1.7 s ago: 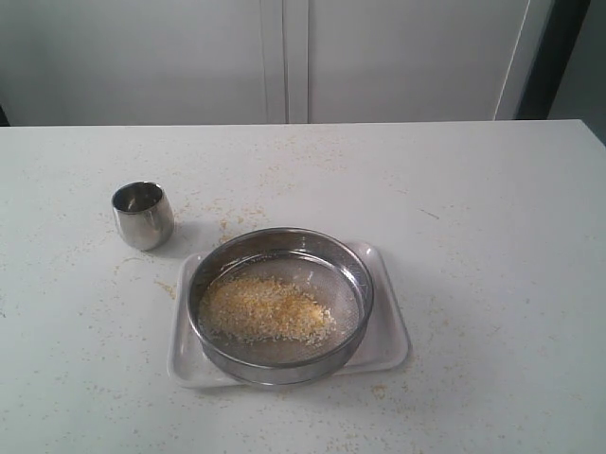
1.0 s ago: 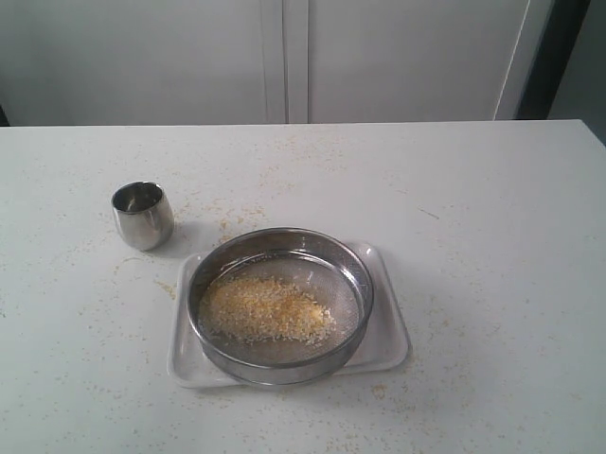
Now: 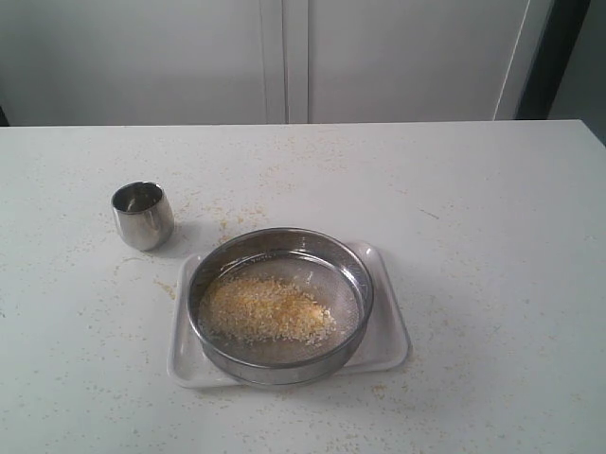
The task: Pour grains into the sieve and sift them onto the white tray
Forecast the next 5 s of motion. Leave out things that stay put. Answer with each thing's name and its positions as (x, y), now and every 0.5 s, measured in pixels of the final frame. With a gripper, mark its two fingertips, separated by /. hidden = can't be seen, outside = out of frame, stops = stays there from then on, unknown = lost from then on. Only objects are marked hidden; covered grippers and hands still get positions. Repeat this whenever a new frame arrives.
robot's right gripper: outside outside outside outside outside outside outside (565, 161)/(565, 161) (462, 208)/(462, 208) (410, 233)/(410, 233) (372, 259)/(374, 259)

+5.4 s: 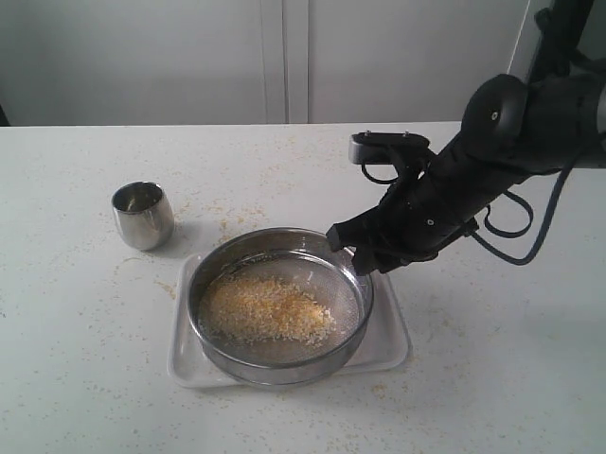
round metal sieve: (280, 306) (280, 306) (282, 311) (287, 306) (292, 279) (295, 260) (293, 275) (291, 291) (297, 287) (298, 271) (285, 278)
robot's right gripper: (355, 269)/(377, 267) (354, 291)/(376, 288) (350, 304)/(372, 302) (354, 297)/(365, 297) (359, 281)/(363, 281) (378, 246)/(382, 246) (392, 250)/(397, 250) (367, 267)/(372, 267) (374, 265)/(378, 265) (383, 246)/(387, 246) (359, 250)/(363, 250)

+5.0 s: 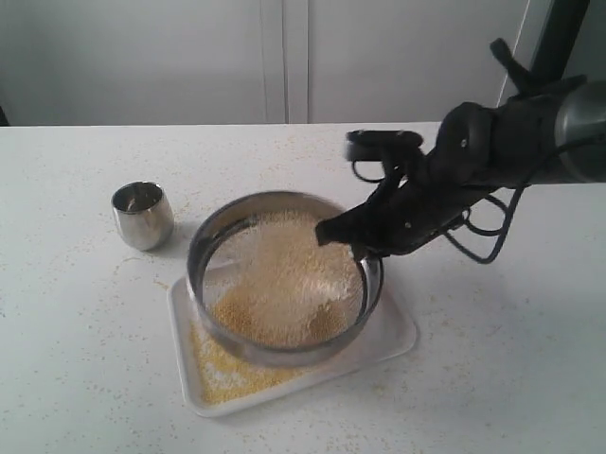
round metal sieve: (285, 278) (284, 277) (282, 276) (277, 280) (267, 293) (304, 260) (267, 296) (278, 284) (289, 273) (299, 269) (286, 285)
robot's right gripper: (359, 250)/(363, 250) (366, 249)/(370, 249) (368, 252)/(372, 252) (348, 275)/(352, 274) (357, 267)/(361, 267) (377, 262)/(381, 262) (353, 274)/(358, 273) (358, 259)/(363, 259) (365, 264)/(369, 265) (360, 277)/(364, 277) (366, 266)/(371, 266)

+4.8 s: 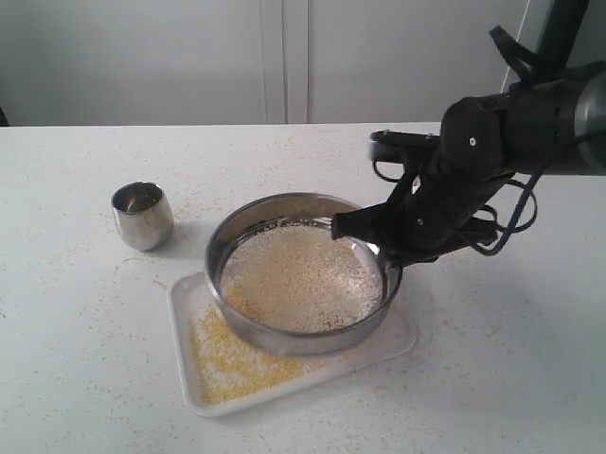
round metal sieve: (304, 273) (259, 302) (268, 297) (296, 272) (264, 292) (270, 290) (284, 275) (288, 266) (261, 284) (271, 271) (297, 239)
robot's right gripper: (378, 265)/(382, 265) (345, 273)/(349, 273) (363, 260)/(367, 260) (382, 255)/(387, 255) (366, 251)/(371, 251) (357, 262)/(362, 262) (364, 251)/(368, 252) (363, 256)/(367, 256) (346, 256)/(350, 256) (365, 243)/(370, 244) (369, 244)/(373, 244)

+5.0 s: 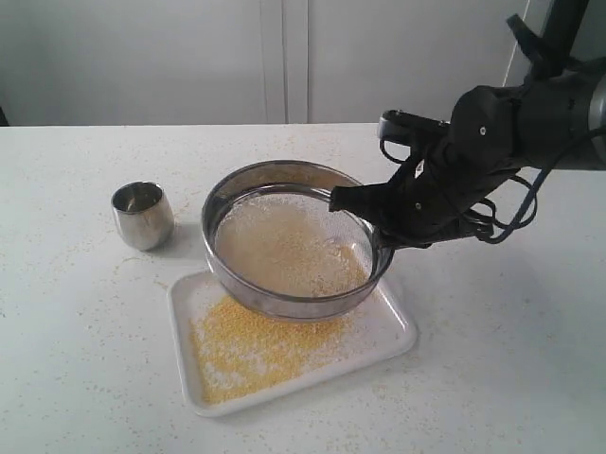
round metal sieve: (297, 239) (294, 260) (291, 281) (306, 259) (292, 260) (303, 260) (375, 218) (446, 203) (469, 207) (465, 219) (465, 224)
robot's right gripper: (369, 244)/(373, 244) (339, 269)/(344, 269) (352, 266)/(356, 265) (371, 265)/(375, 265) (368, 258)/(373, 258) (376, 245)/(380, 245) (461, 209)/(465, 209) (520, 218)/(525, 219) (541, 224)/(545, 225) (536, 234)/(540, 235) (534, 243)/(538, 245)

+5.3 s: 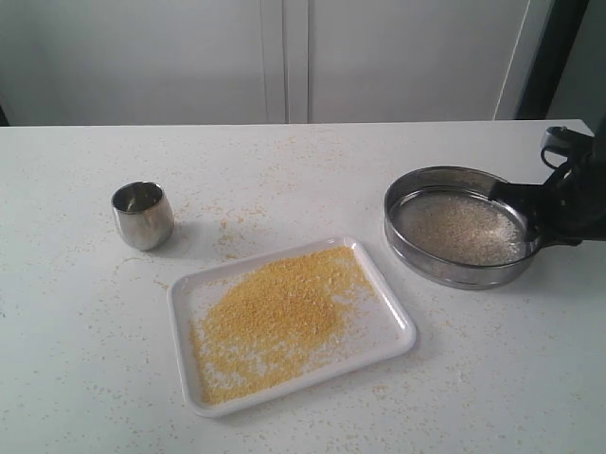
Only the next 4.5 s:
robot's right gripper: (530, 239)/(542, 244) (516, 229)/(554, 243) (522, 209)/(559, 222) (553, 193)/(554, 193) (539, 183)/(539, 183) (562, 202)/(562, 202) (594, 241)/(594, 241) outside outside outside

